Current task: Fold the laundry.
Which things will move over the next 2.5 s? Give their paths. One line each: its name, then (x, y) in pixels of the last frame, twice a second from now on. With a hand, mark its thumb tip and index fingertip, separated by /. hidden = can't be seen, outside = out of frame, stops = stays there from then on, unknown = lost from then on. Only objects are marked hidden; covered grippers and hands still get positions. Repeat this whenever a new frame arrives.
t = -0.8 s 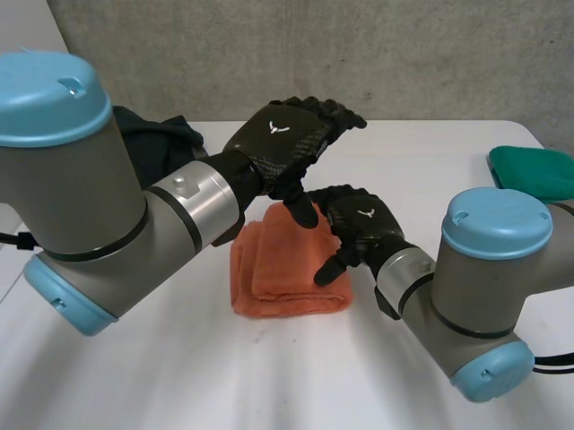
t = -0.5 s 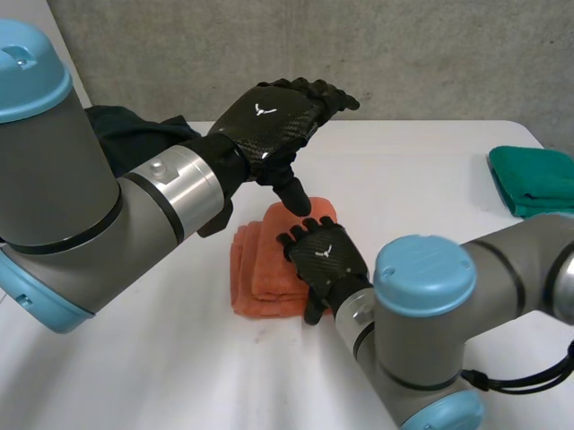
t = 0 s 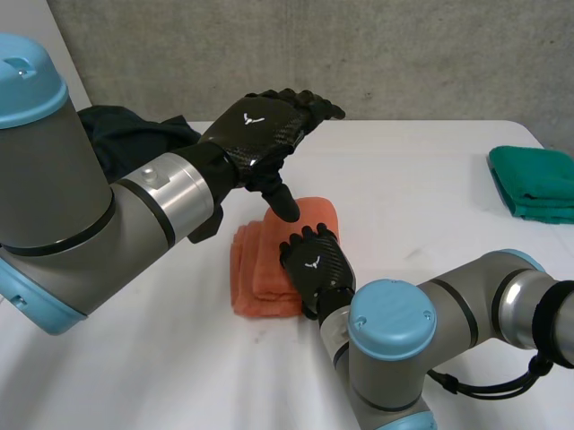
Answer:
orange folded towel: (291, 258) (315, 251) (329, 246) (330, 246) (351, 212) (384, 162)
left black robot hand: (292, 218)/(343, 115) (284, 205)/(331, 99) (277, 208)/(323, 102) (273, 226)/(319, 125) (270, 222)/(314, 120) (267, 211)/(310, 107)
right black robot hand: (309, 314)/(283, 246) (340, 272)/(321, 218) (361, 272)/(339, 216) (361, 298)/(335, 232) (375, 231)/(360, 177) (401, 159)/(392, 108)

